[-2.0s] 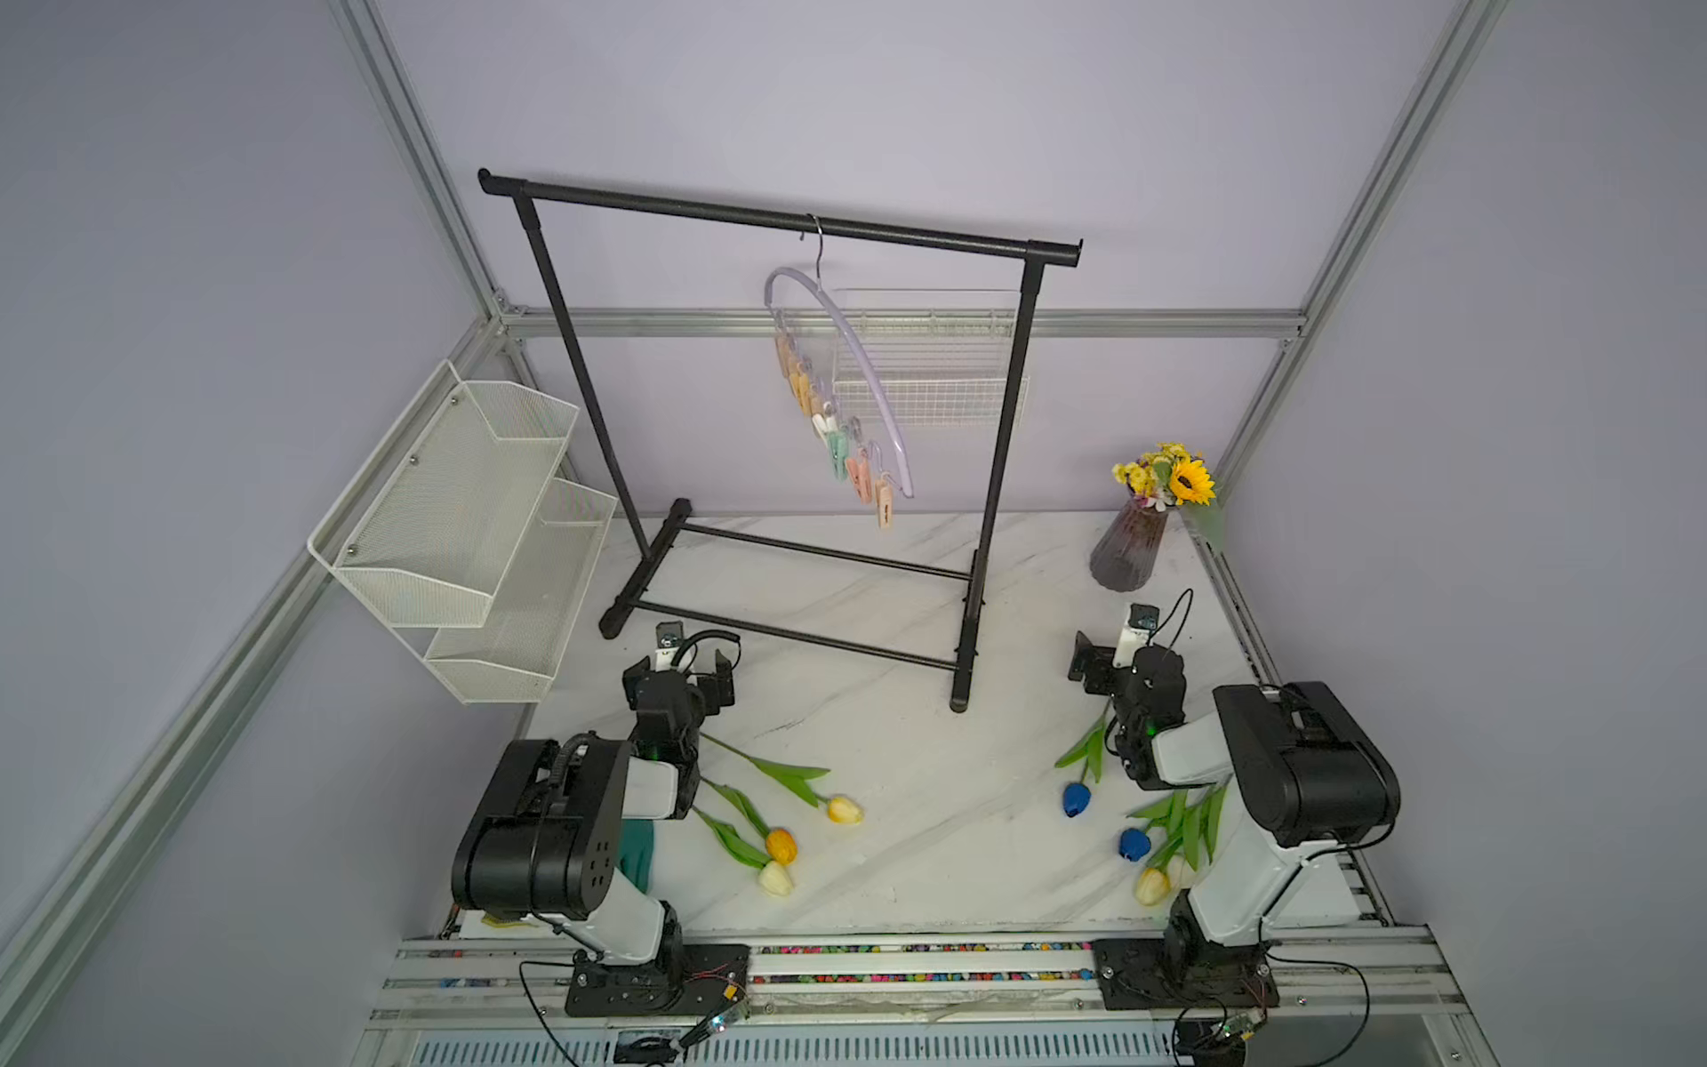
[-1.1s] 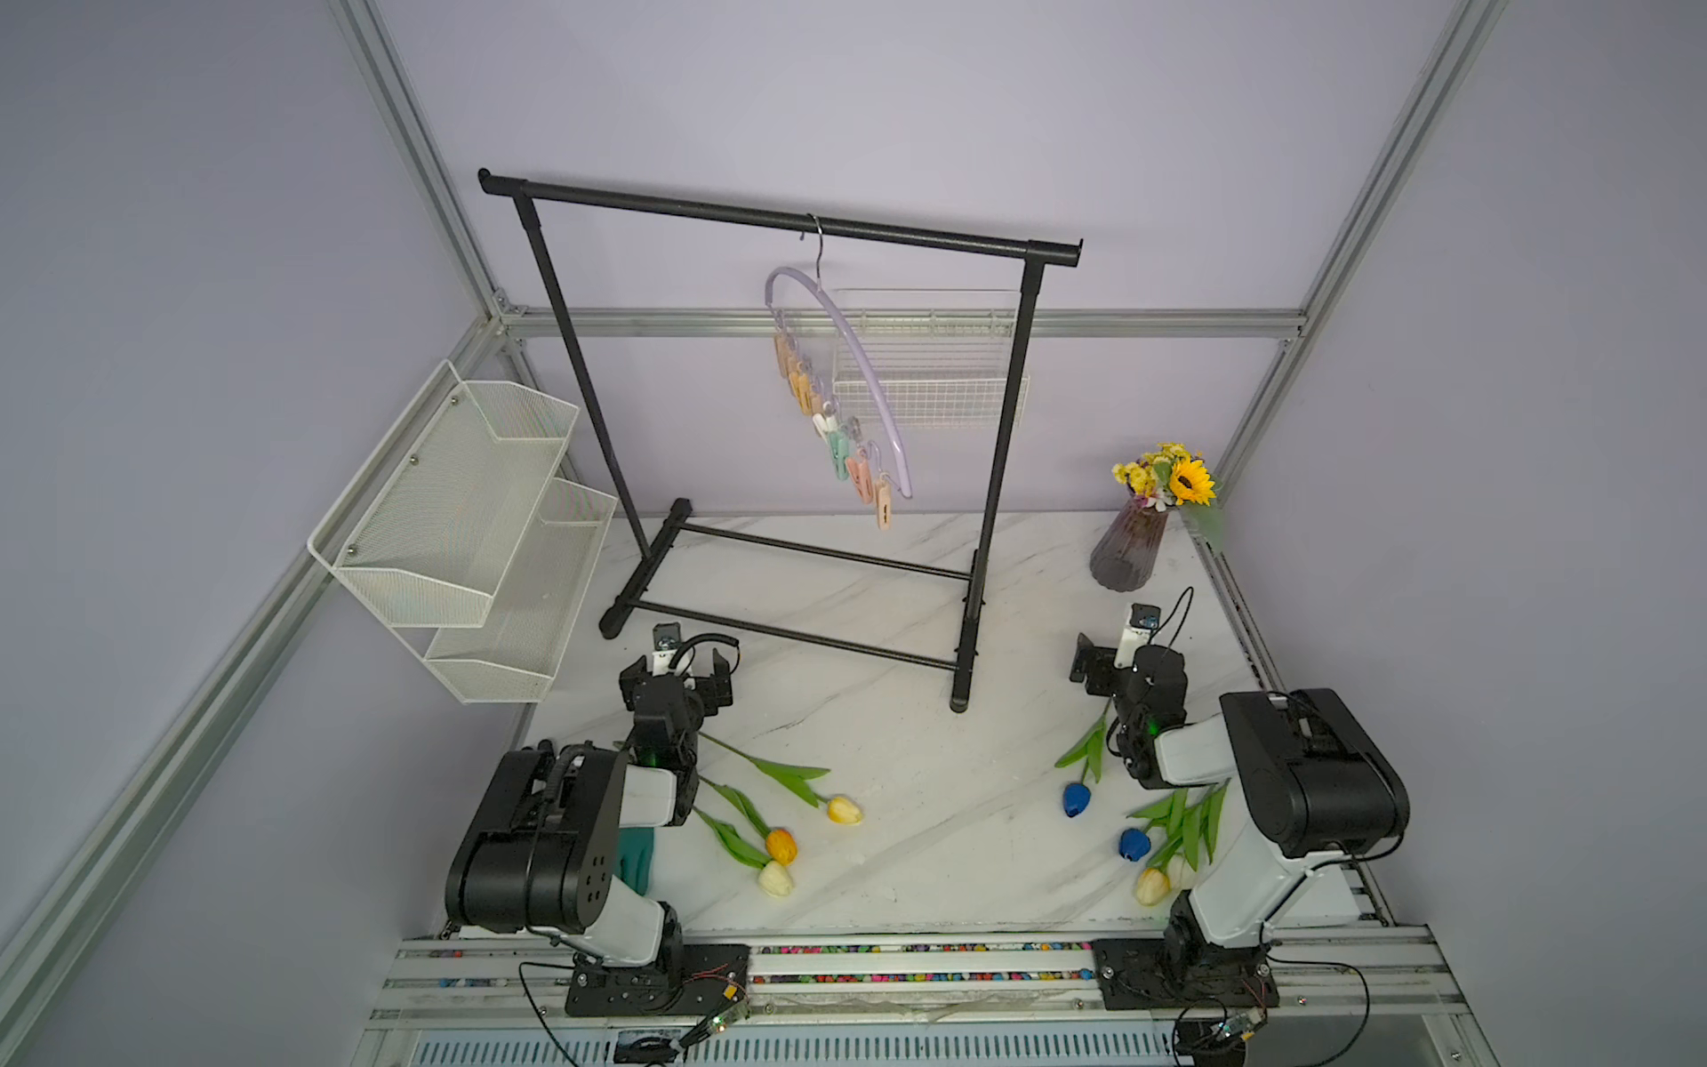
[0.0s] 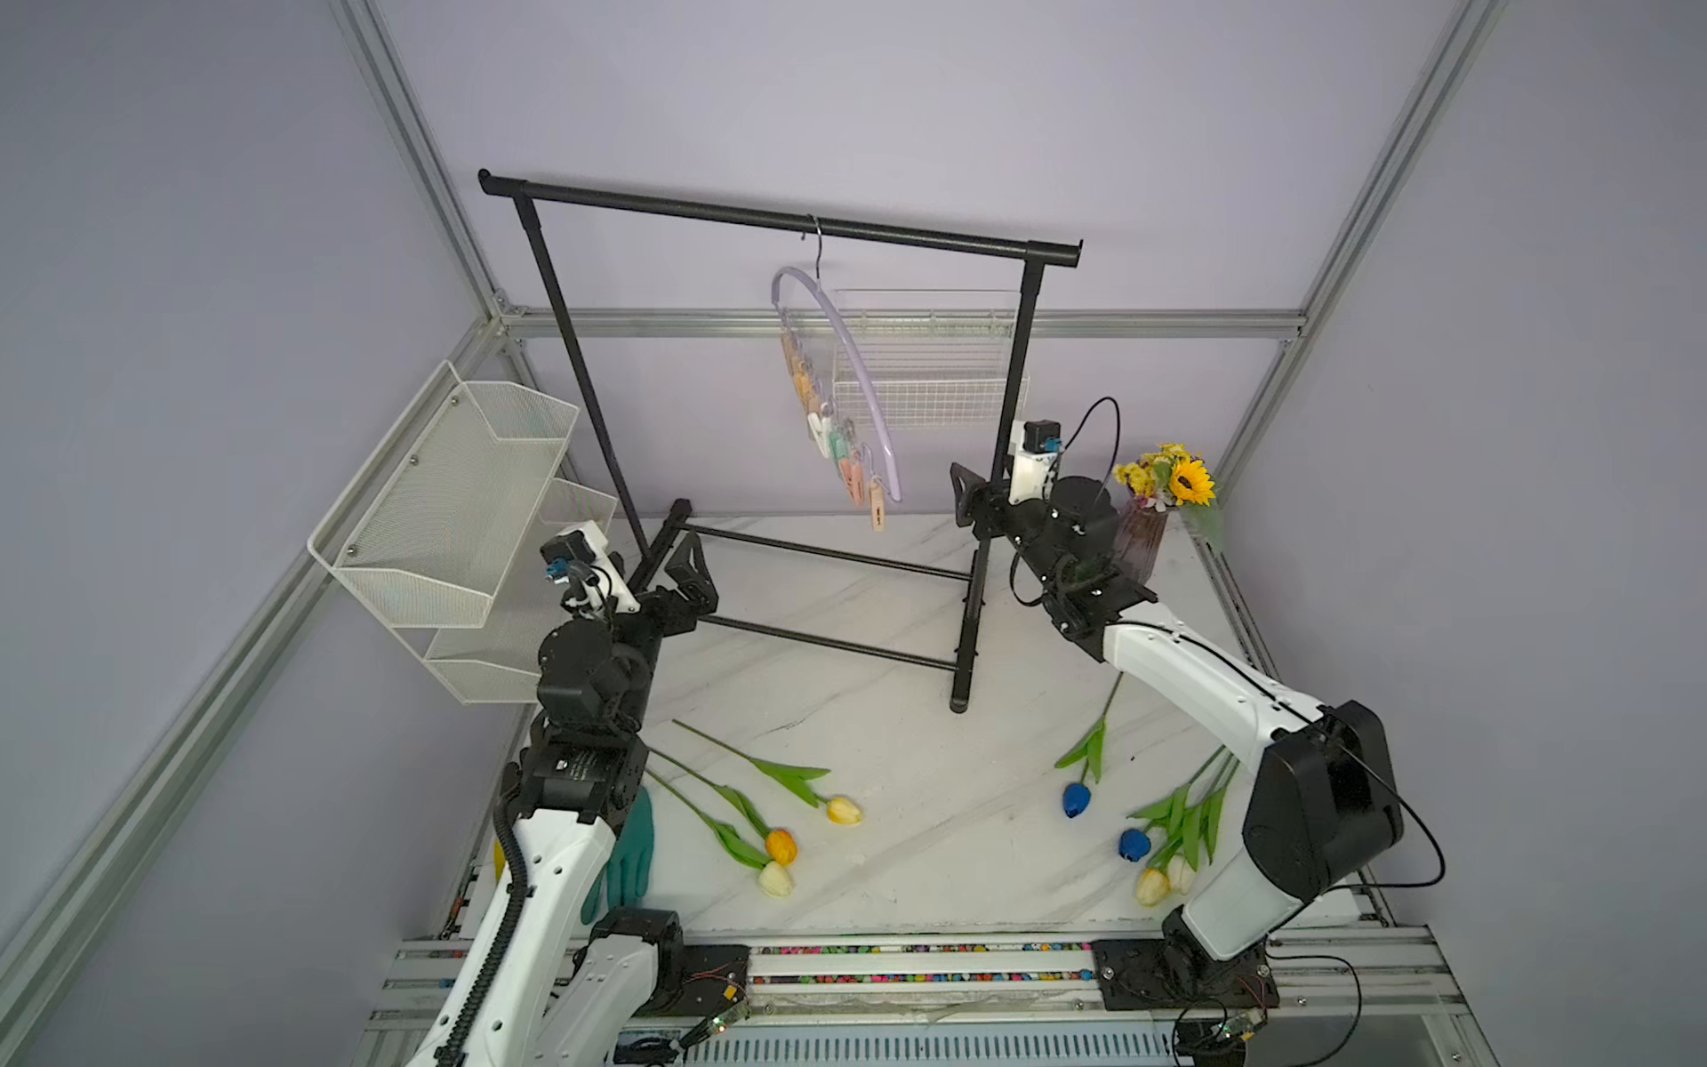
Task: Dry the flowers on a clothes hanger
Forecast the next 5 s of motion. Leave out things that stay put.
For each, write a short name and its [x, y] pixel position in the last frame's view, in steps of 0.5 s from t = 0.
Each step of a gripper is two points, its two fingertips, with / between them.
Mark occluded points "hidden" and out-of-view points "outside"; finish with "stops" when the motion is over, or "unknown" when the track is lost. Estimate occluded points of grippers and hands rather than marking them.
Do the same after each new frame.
black clothes rack: [792, 440] [784, 443] [829, 456] [900, 474] [927, 480] [933, 477] [942, 473] [940, 465] [926, 462] [913, 472] [909, 480]
purple hanger with clothespins: [837, 392] [824, 397] [864, 411] [920, 424] [953, 435] [961, 443] [981, 431] [961, 424] stops
robot's left gripper: [622, 554]/[696, 536] [614, 558]/[689, 540] [609, 530]/[688, 513] [612, 458]/[696, 452] [624, 425]/[694, 430] [647, 379]/[712, 397] [682, 373]/[734, 398] [711, 381]/[743, 402] [705, 398]/[738, 418] [696, 412]/[734, 434] [694, 429]/[735, 453]
robot's right gripper: [954, 466]/[1005, 459] [974, 450]/[987, 448] [1017, 474]/[1031, 472] [1081, 500]/[1095, 499] [1096, 515]/[1112, 514] [1110, 506]/[1140, 509] [1120, 499]/[1154, 504] [1109, 506]/[1141, 511] [1103, 505]/[1133, 510] [1093, 503]/[1122, 508] [1101, 520]/[1130, 524]

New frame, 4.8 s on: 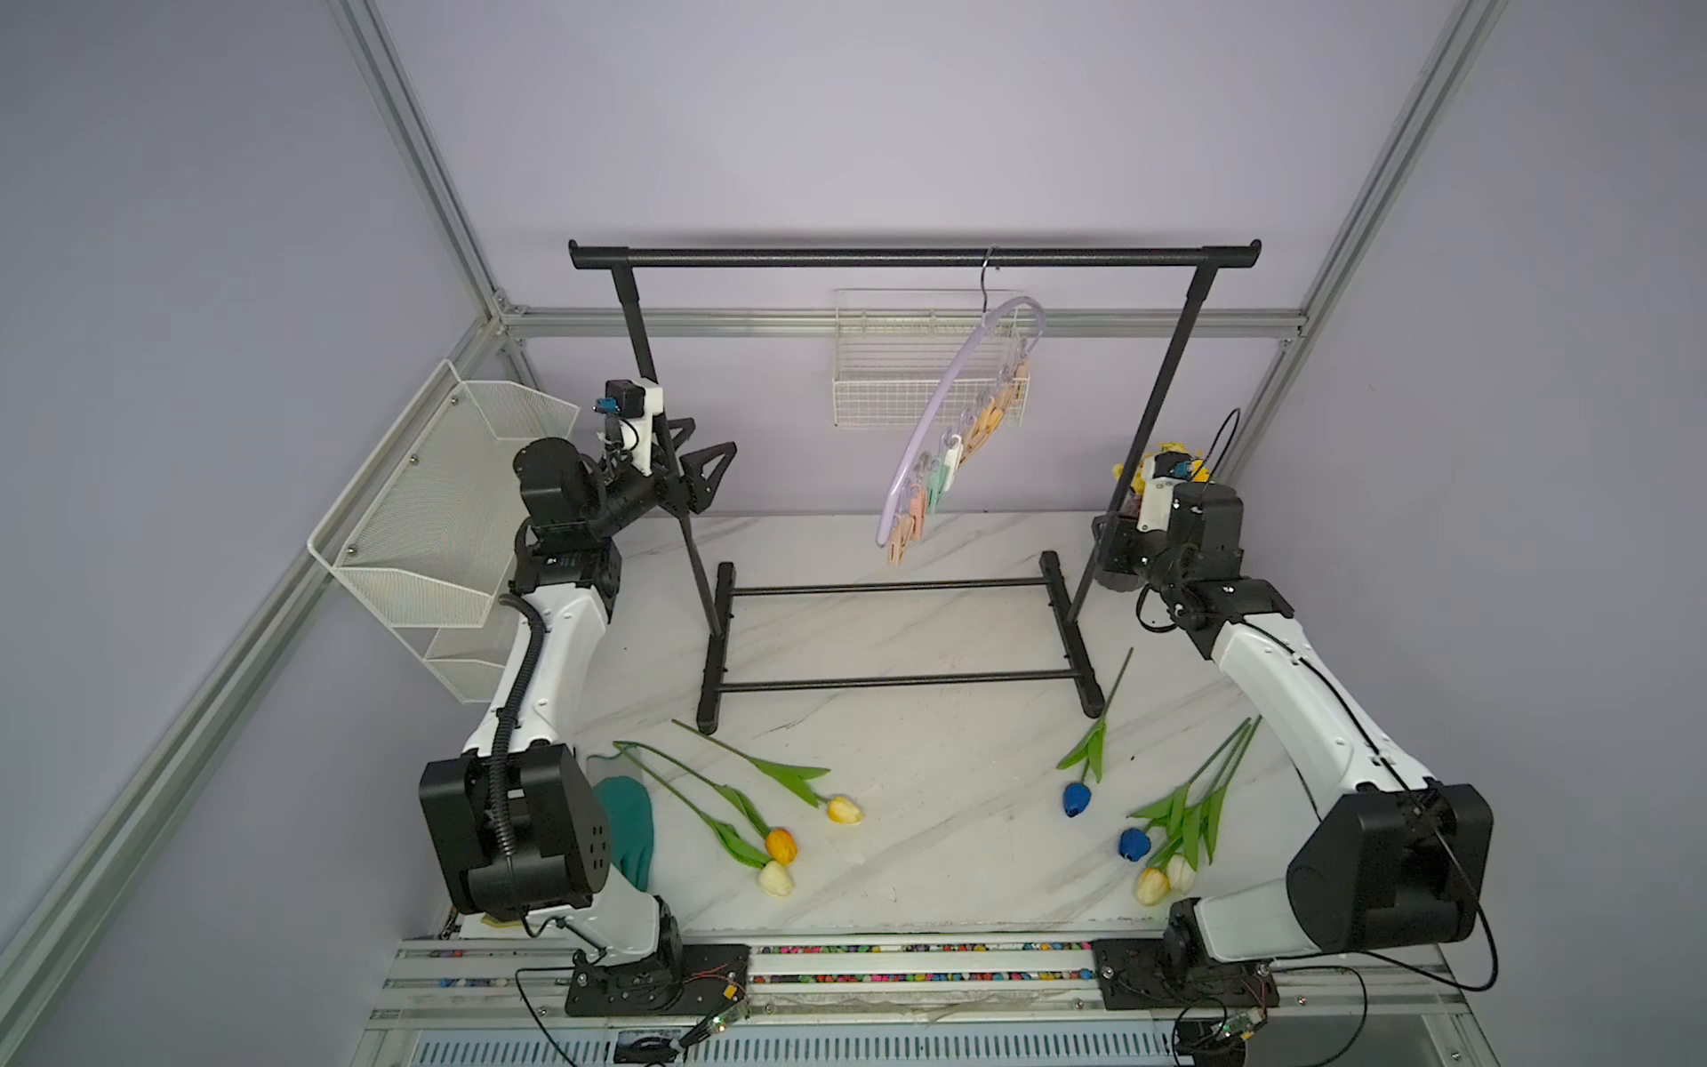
purple hanger with clothespins: [955, 427] [961, 425] [968, 423] [974, 421] [972, 431] [968, 436] [975, 437] [986, 442] [975, 445] [982, 444] [990, 443]
robot's left gripper: [695, 423]/[734, 446] [691, 435]/[735, 458] [688, 422]/[731, 444] [692, 426]/[731, 445] [686, 428]/[726, 446] [666, 438]/[728, 446] [600, 470]/[677, 458] [657, 590]/[730, 561] [711, 776]/[760, 747] [724, 770]/[762, 747] [726, 763]/[754, 747]
robot's right gripper: [1095, 521]/[1124, 525] [1105, 527]/[1135, 531] [1075, 499]/[1132, 502] [1073, 504]/[1112, 495] [1076, 524]/[1113, 513] [1084, 517]/[1134, 504] [1117, 519]/[1177, 508] [1152, 527]/[1208, 534] [1155, 552]/[1194, 578] [1101, 579]/[1131, 600] [1045, 602]/[1076, 616]

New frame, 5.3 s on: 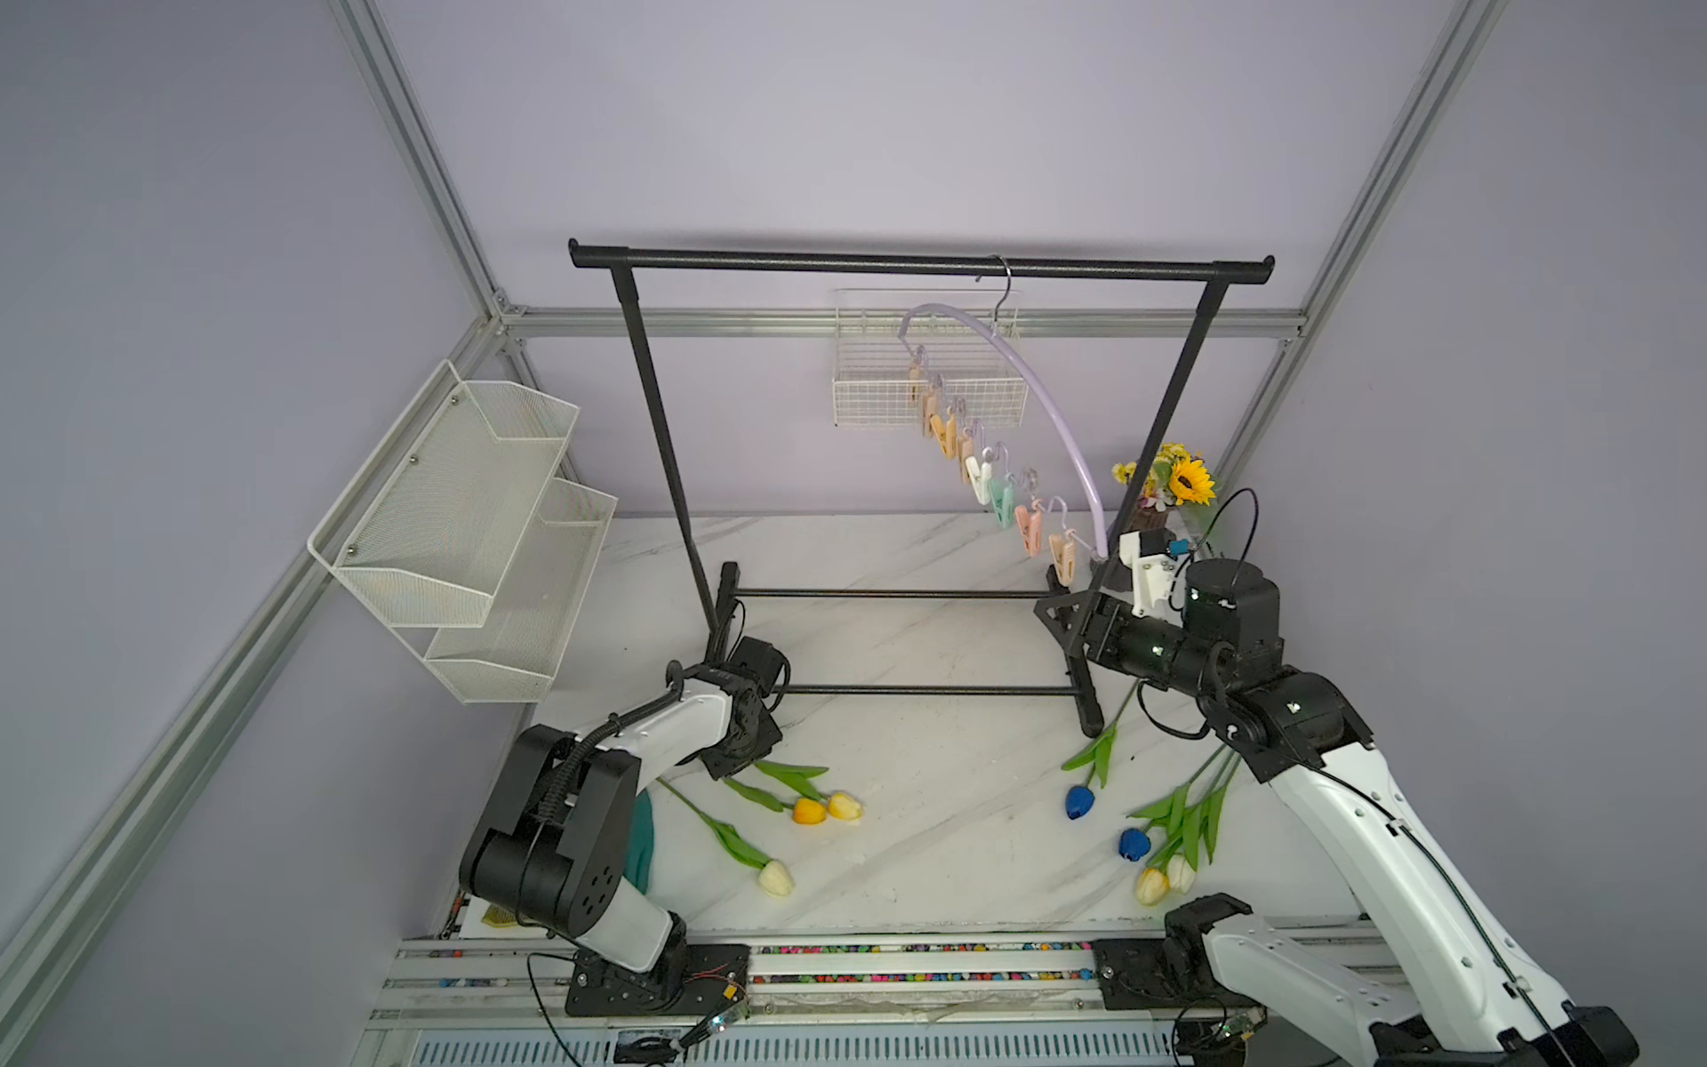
yellow tulip: [784, 776] [774, 763] [763, 742] [848, 701] [909, 696] [923, 698] [924, 701] [933, 721] [943, 719] [955, 693] [992, 592]
robot's left gripper: [734, 762]/[749, 753] [728, 750]/[730, 748] [731, 699]/[733, 698] [856, 646]/[858, 646] [920, 652]/[921, 653] [934, 657]/[935, 658] [937, 657]/[938, 658] [947, 683]/[948, 684] [927, 658]/[946, 689] [881, 571]/[908, 607] [877, 484]/[904, 511]
robot's right gripper: [1037, 606]/[1068, 619] [1030, 609]/[1062, 621] [1004, 622]/[1030, 629] [980, 654]/[990, 655] [943, 659]/[945, 655] [935, 655]/[937, 651] [934, 649]/[938, 644] [932, 645]/[932, 644] [942, 648]/[943, 647] [943, 636]/[944, 634] [1004, 532]/[1007, 531]

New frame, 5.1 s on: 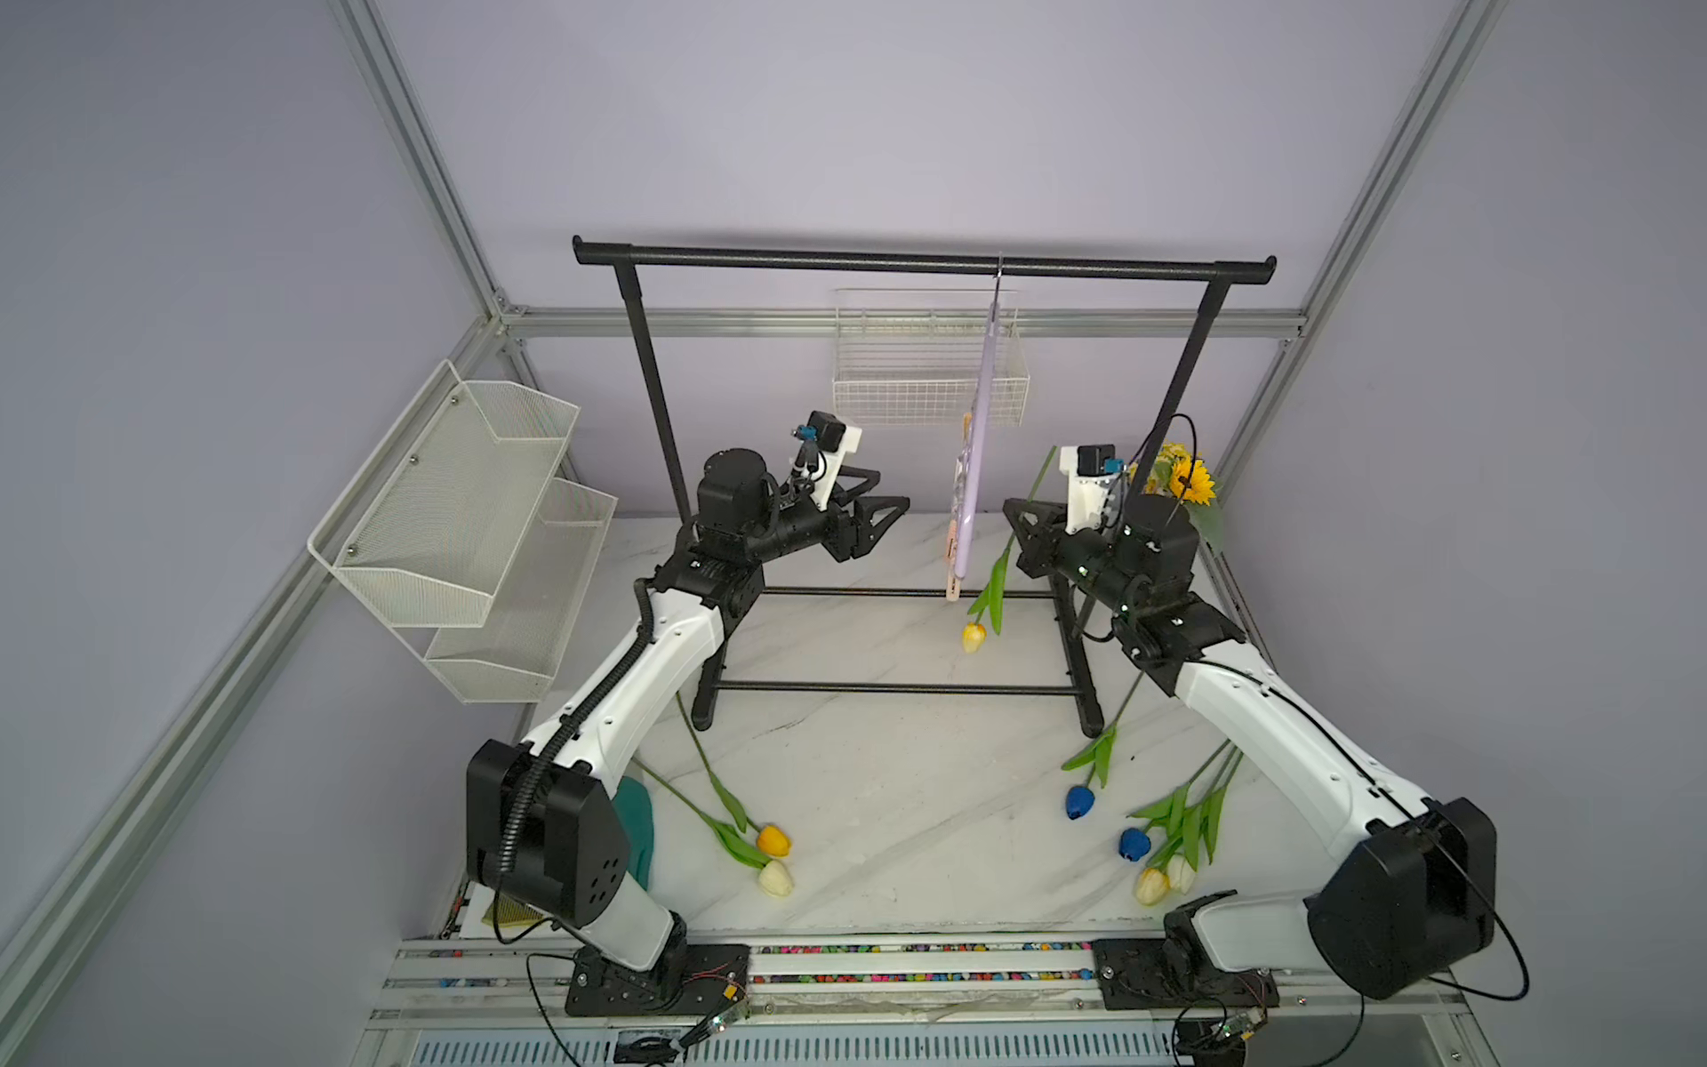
yellow tulip: [1000, 568] [994, 497] [967, 469] [936, 464] [914, 468] [902, 472] [899, 472] [898, 474] [897, 485] [899, 507] [884, 522]
robot's left gripper: [880, 477]/[908, 502] [898, 436]/[924, 462] [930, 445]/[954, 473] [885, 432]/[911, 457] [862, 388]/[886, 411] [872, 403]/[892, 423] [874, 393]/[895, 415] [888, 399]/[907, 420] [892, 401]/[905, 415] [898, 403]/[906, 411] [909, 403]/[915, 410]
robot's right gripper: [1005, 505]/[1007, 505] [997, 433]/[1000, 433] [967, 408]/[970, 408] [933, 396]/[935, 396] [907, 411]/[909, 410] [891, 417]/[893, 416] [890, 412]/[891, 411] [887, 416]/[888, 415] [887, 417]/[888, 416] [894, 443]/[895, 443] [896, 460]/[897, 460]

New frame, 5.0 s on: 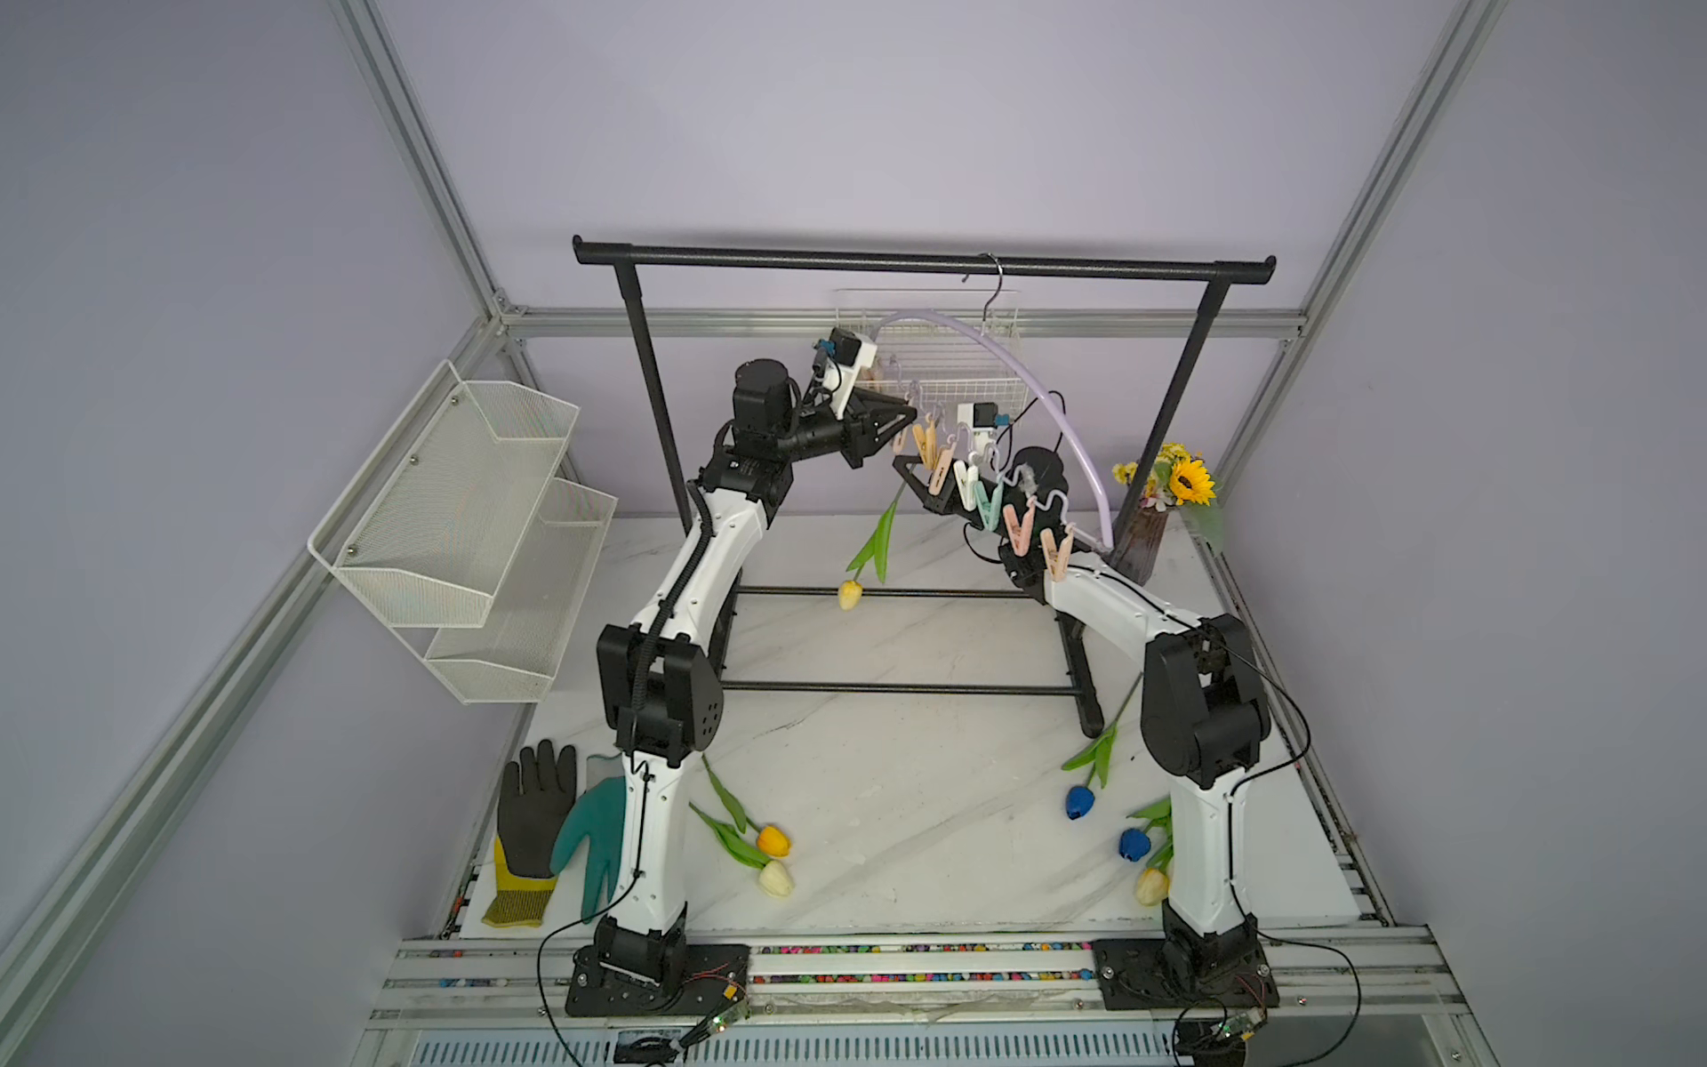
yellow tulip: [883, 523] [863, 520] [851, 518] [851, 524] [851, 531] [851, 536] [851, 536] [851, 536] [851, 536] [851, 536] [874, 531]
robot's left gripper: [910, 403]/[916, 410] [913, 403]/[918, 408] [912, 400]/[916, 405] [911, 405]/[916, 410] [909, 404]/[915, 408] [909, 401]/[915, 406] [910, 407]/[915, 411] [909, 405]/[915, 410] [909, 405]/[915, 410] [898, 396]/[921, 417] [882, 380]/[914, 407]
robot's right gripper: [893, 461]/[894, 461] [876, 465]/[877, 465] [871, 451]/[872, 451] [869, 457]/[869, 457] [874, 461]/[875, 462] [874, 472]/[874, 472] [868, 469]/[868, 469] [862, 471]/[863, 472] [862, 469]/[862, 470] [862, 469]/[862, 470] [868, 496]/[873, 498]

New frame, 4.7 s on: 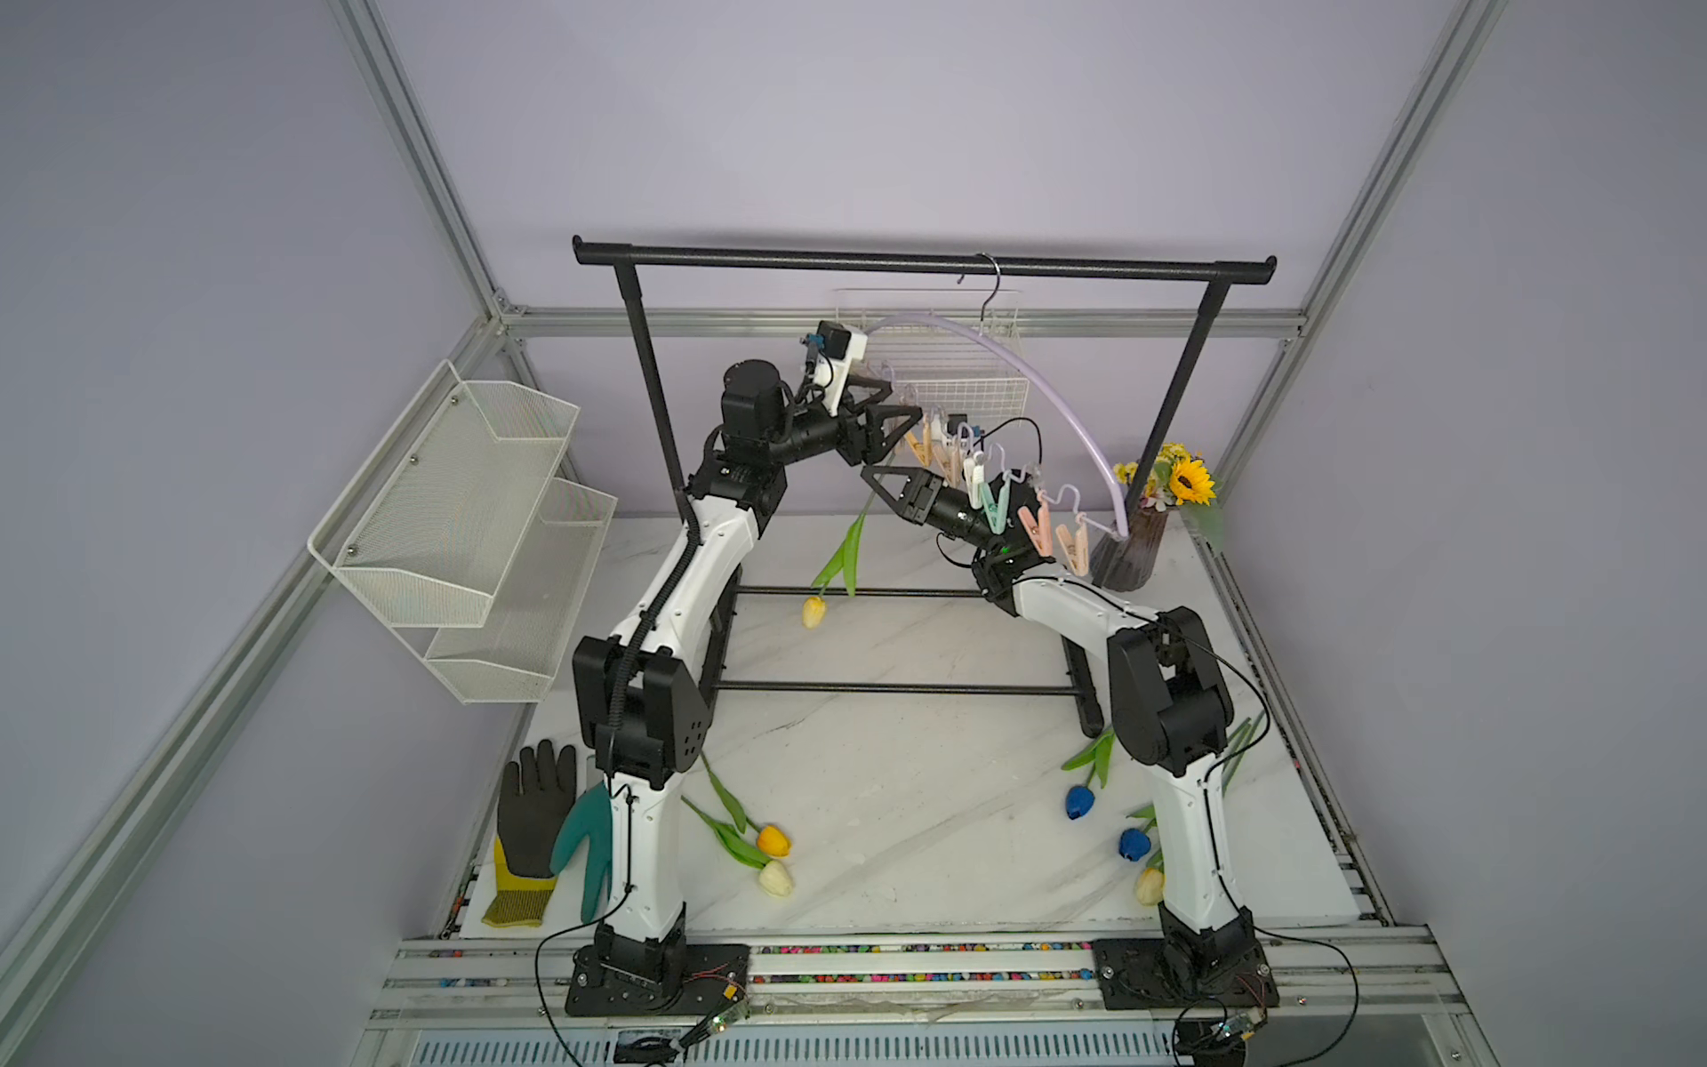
yellow tulip: [851, 536] [886, 528] [909, 538] [938, 519] [955, 496] [971, 508] [990, 487] [974, 502] [961, 497] [938, 512] [918, 514]
orange tulip: [731, 792] [731, 792] [731, 792] [731, 792] [731, 792] [731, 792] [729, 794] [724, 793] [722, 789] [754, 744] [824, 728]
robot's left gripper: [893, 386]/[920, 411] [875, 380]/[909, 408] [841, 423]/[883, 451] [828, 455]/[874, 480] [794, 536]/[843, 540] [745, 687]/[797, 672] [704, 776]/[743, 759] [697, 789]/[717, 779] [697, 777]/[701, 775] [696, 725]/[698, 724] [847, 690]/[848, 690]
robot's right gripper: [863, 471]/[864, 471] [873, 504]/[880, 507] [892, 526]/[909, 524] [904, 540]/[938, 535] [924, 567]/[963, 563] [869, 703]/[905, 690] [842, 754]/[880, 735] [857, 731]/[896, 716] [861, 730]/[899, 717] [866, 717]/[897, 711] [866, 678]/[878, 680]

